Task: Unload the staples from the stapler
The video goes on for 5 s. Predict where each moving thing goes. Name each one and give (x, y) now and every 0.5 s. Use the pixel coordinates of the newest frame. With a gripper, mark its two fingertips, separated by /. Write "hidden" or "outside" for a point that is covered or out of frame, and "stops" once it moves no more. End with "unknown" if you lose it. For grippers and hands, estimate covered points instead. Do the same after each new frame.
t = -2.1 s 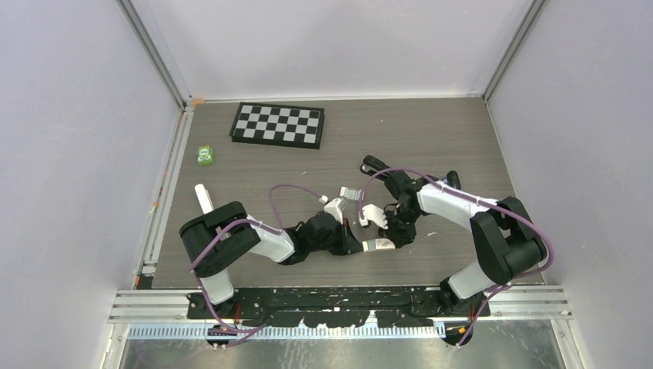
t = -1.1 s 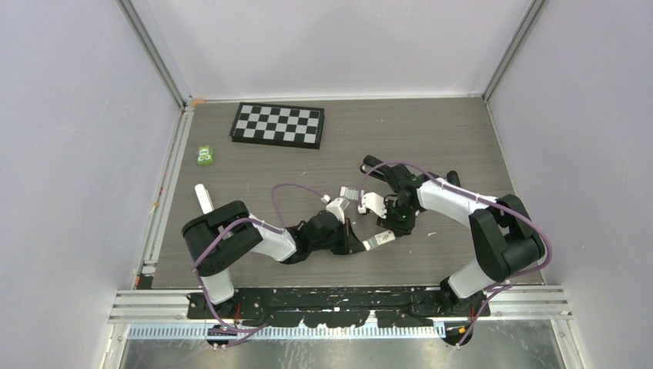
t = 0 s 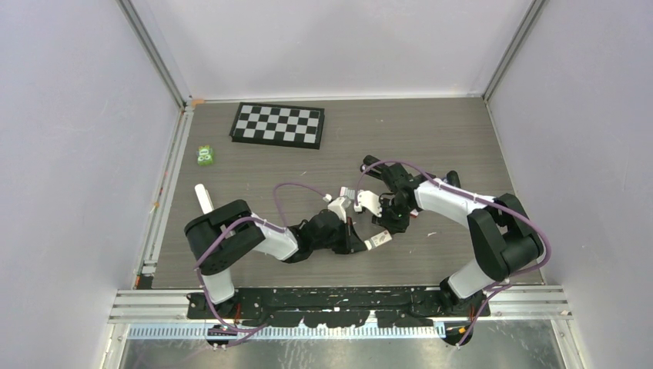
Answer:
black stapler: (383, 171) (383, 171) (383, 171) (383, 171) (383, 171) (383, 171) (383, 171) (383, 171) (383, 171) (381, 165) (379, 158)
robot's left gripper: (365, 246)/(366, 246) (366, 246)/(367, 246) (366, 245)/(366, 245) (365, 243)/(366, 243) (350, 243)/(355, 243) (316, 199)/(340, 216) (312, 169)/(335, 192) (293, 182)/(315, 207) (290, 180)/(312, 205) (291, 183)/(312, 208) (311, 188)/(331, 203)
robot's right gripper: (391, 233)/(391, 227) (389, 233)/(389, 227) (388, 234)/(388, 228) (385, 237)/(385, 231) (396, 229)/(398, 221) (410, 212)/(421, 194) (401, 187)/(414, 167) (373, 173)/(387, 156) (369, 167)/(377, 157) (368, 168)/(373, 162) (381, 140)/(386, 133)

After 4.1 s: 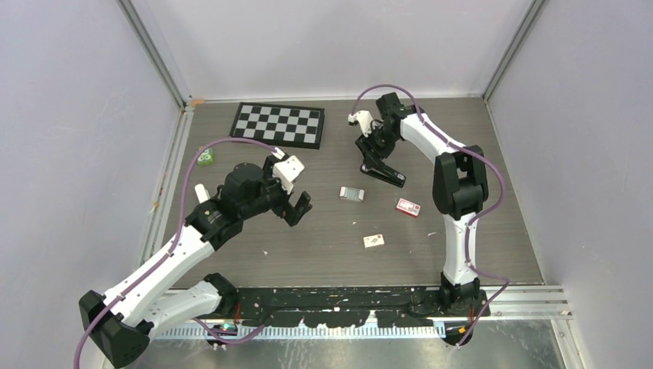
black stapler: (383, 171) (380, 163) (377, 164) (372, 202) (370, 220) (359, 206) (348, 193) (335, 180) (329, 176) (329, 190) (328, 199)
robot's left gripper: (290, 181)/(312, 205) (294, 184)/(315, 208) (314, 187)/(333, 202) (314, 188)/(329, 215) (327, 208)/(335, 229) (331, 212)/(340, 229) (306, 185)/(320, 196) (292, 189)/(297, 184) (305, 188)/(307, 174) (312, 181)/(312, 175) (296, 207)/(297, 197)
robot's right gripper: (368, 168)/(375, 159) (370, 167)/(374, 161) (381, 141)/(386, 134) (380, 186)/(380, 177) (383, 205)/(379, 195) (372, 195)/(371, 186) (363, 171)/(366, 168) (357, 152)/(360, 152) (354, 147)/(357, 150) (356, 164)/(358, 168) (357, 187)/(361, 194)

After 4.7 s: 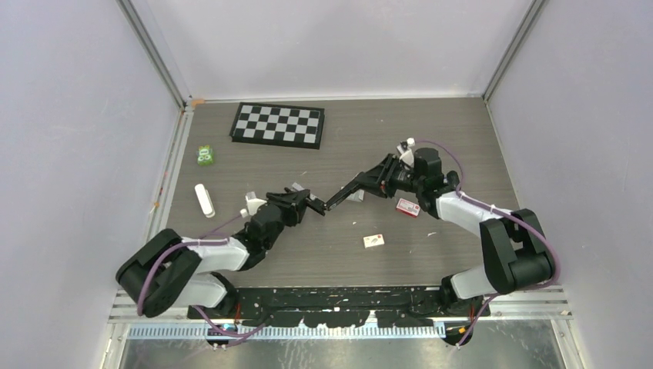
black stapler: (329, 198) (327, 200) (326, 202) (326, 192) (334, 171) (353, 174) (375, 156) stops
robot's left gripper: (306, 198)/(306, 190) (300, 214)/(300, 203) (295, 220)/(296, 200) (282, 214)/(281, 194) (274, 221)/(275, 200) (275, 207)/(280, 193) (272, 208)/(278, 196) (274, 210)/(283, 198) (276, 209)/(284, 198) (276, 208)/(283, 197) (277, 207)/(290, 201)
robot's right gripper: (357, 179)/(360, 184) (360, 192)/(364, 199) (363, 189)/(367, 196) (354, 176)/(358, 183) (352, 171)/(355, 177) (383, 157)/(389, 159) (398, 131)/(405, 130) (394, 152)/(401, 148) (395, 165)/(401, 158) (401, 183)/(420, 168) (424, 175)/(448, 160)

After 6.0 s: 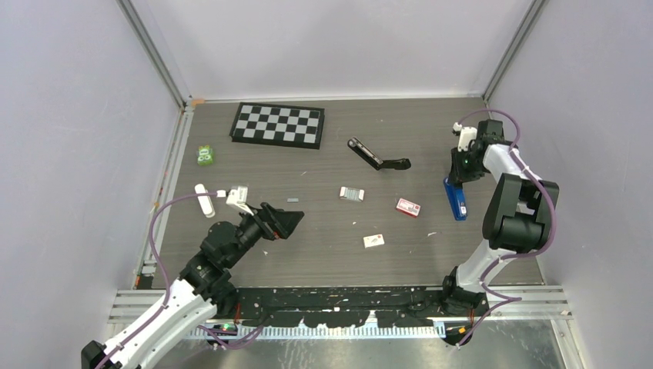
blue stapler: (454, 197) (468, 191) (427, 203) (377, 205) (361, 205) (357, 203) (358, 211) (373, 212) (371, 218) (368, 229) (368, 238)
grey tray of staples: (352, 194) (352, 194) (352, 194) (352, 194) (352, 194) (352, 194) (355, 187) (361, 176) (363, 169) stops
robot's left gripper: (283, 210)/(302, 211) (288, 210)/(305, 213) (305, 208)/(318, 212) (334, 199)/(344, 205) (352, 194)/(359, 200) (346, 189)/(349, 189) (316, 217)/(317, 210) (305, 234)/(305, 233) (306, 218)/(307, 211) (323, 199)/(334, 202) (359, 219)/(362, 231)
robot's right gripper: (454, 182)/(458, 182) (464, 176)/(473, 173) (422, 189)/(428, 184) (369, 193)/(370, 189) (359, 187)/(360, 186) (359, 184)/(360, 183) (381, 201)/(384, 205) (386, 212)/(391, 217) (383, 214)/(388, 217) (385, 222)/(386, 218) (383, 227)/(381, 221)

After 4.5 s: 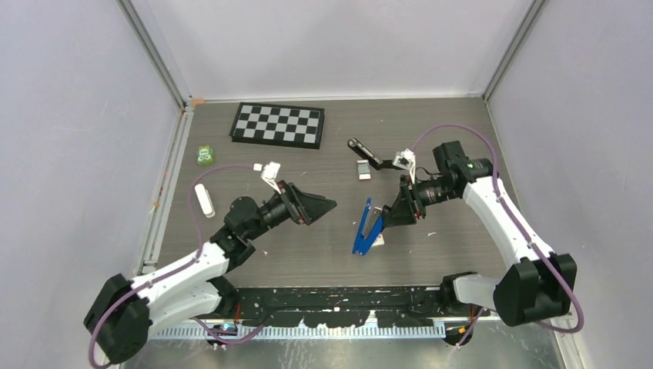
blue stapler: (367, 229) (368, 238) (359, 234) (341, 232) (317, 235) (312, 236) (316, 223) (322, 214) (317, 210) stops
robot's left gripper: (325, 199)/(336, 202) (360, 220)/(362, 232) (367, 226)/(368, 229) (318, 215)/(319, 213) (291, 226)/(293, 220) (305, 233)/(307, 226) (308, 224)/(307, 214) (315, 210)/(312, 201) (311, 206)/(308, 197) (309, 207)/(305, 198) (309, 211)/(305, 202)
robot's right gripper: (384, 223)/(385, 218) (383, 227)/(381, 221) (381, 226)/(379, 221) (373, 229)/(374, 228) (367, 232)/(366, 228) (351, 227)/(350, 197) (340, 223)/(333, 191) (321, 231)/(318, 199) (312, 209)/(313, 193) (318, 203)/(319, 192) (329, 205)/(330, 197)

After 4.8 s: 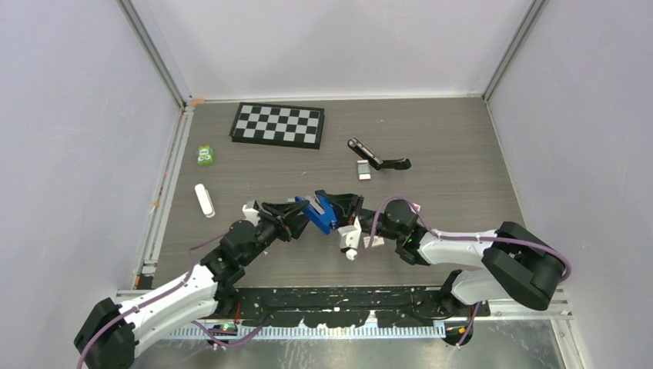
blue stapler: (318, 212) (309, 216) (299, 224) (289, 221) (285, 220) (279, 229) (279, 230) (279, 230) (279, 229) (272, 211) (266, 193)
robot's left gripper: (311, 210)/(307, 201) (296, 218)/(292, 209) (274, 224)/(272, 215) (263, 227)/(261, 218) (276, 222)/(274, 213) (296, 195)/(296, 194) (283, 190)/(287, 187) (270, 215)/(290, 213) (268, 213)/(283, 218) (271, 218)/(281, 223) (278, 221)/(279, 222)
robot's right gripper: (322, 204)/(323, 196) (341, 212)/(340, 205) (341, 229)/(338, 220) (347, 244)/(347, 244) (348, 229)/(348, 227) (366, 228)/(365, 223) (367, 242)/(362, 220) (369, 243)/(364, 219) (372, 243)/(366, 220) stops

